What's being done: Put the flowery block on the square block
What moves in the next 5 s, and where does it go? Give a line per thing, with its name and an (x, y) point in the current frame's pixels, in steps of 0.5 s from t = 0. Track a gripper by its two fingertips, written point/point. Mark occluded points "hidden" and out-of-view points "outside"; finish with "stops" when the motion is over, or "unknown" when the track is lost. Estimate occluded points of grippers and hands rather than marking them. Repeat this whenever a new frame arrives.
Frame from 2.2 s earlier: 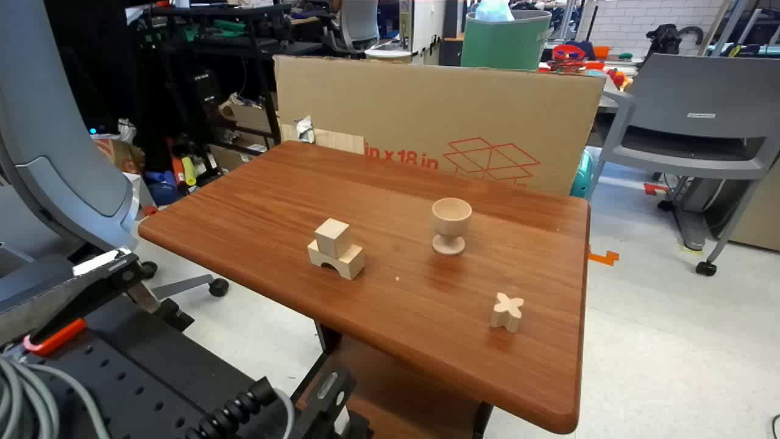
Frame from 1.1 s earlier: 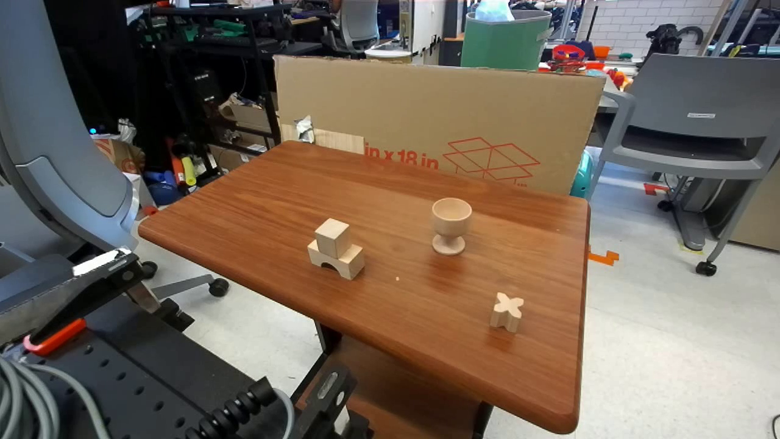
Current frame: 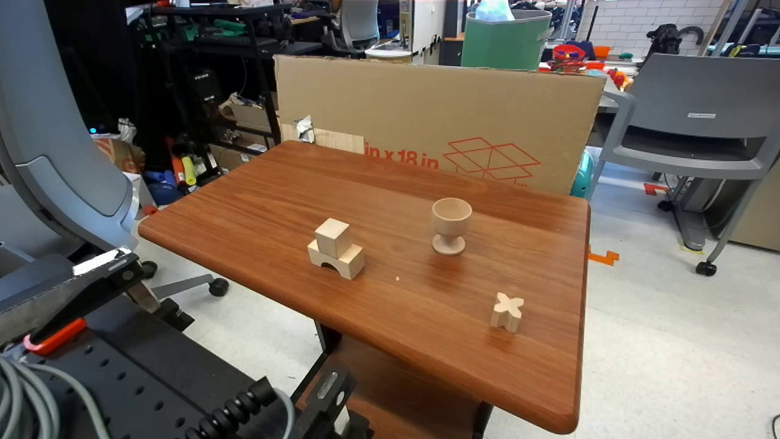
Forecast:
flower-shaped wooden block: (507, 312) (507, 312) (507, 312) (507, 312) (507, 312) (507, 312) (507, 312) (507, 312) (506, 311) (502, 278) (424, 186)
gripper: outside outside (554, 70)/(415, 55) (591, 195)/(453, 167) (552, 258)/(447, 216) (570, 290)/(466, 244) (551, 313)/(457, 268) (550, 330)/(461, 288) (529, 331)/(481, 309) (517, 292)/(491, 281) (449, 196)/(423, 185)

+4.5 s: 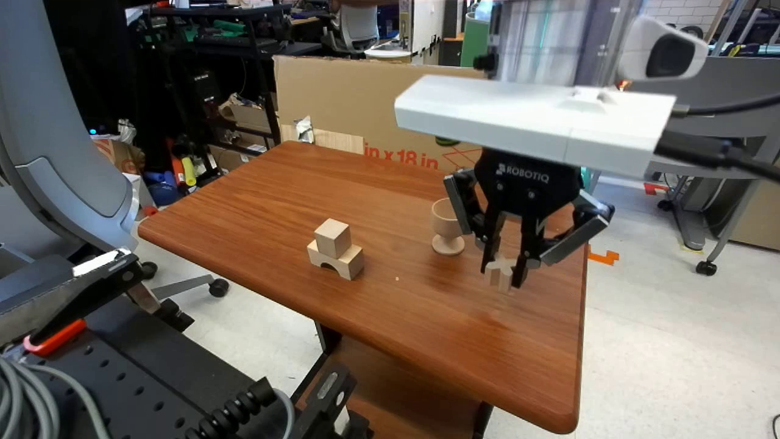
flower-shaped wooden block: (501, 273) (419, 180) (377, 171) (338, 169) (300, 167) (307, 186) (314, 205) (320, 219) (325, 216) (330, 217) (333, 223)
gripper: (515, 285)/(490, 274) (441, 191)/(416, 181) (355, 155)/(335, 146) (322, 157)/(304, 149) (320, 179)/(302, 170) (334, 204)/(315, 196) (341, 219)/(320, 213) (336, 228)/(314, 223) (343, 222)/(321, 218) (351, 220)/(316, 214) (381, 200)/(308, 185)

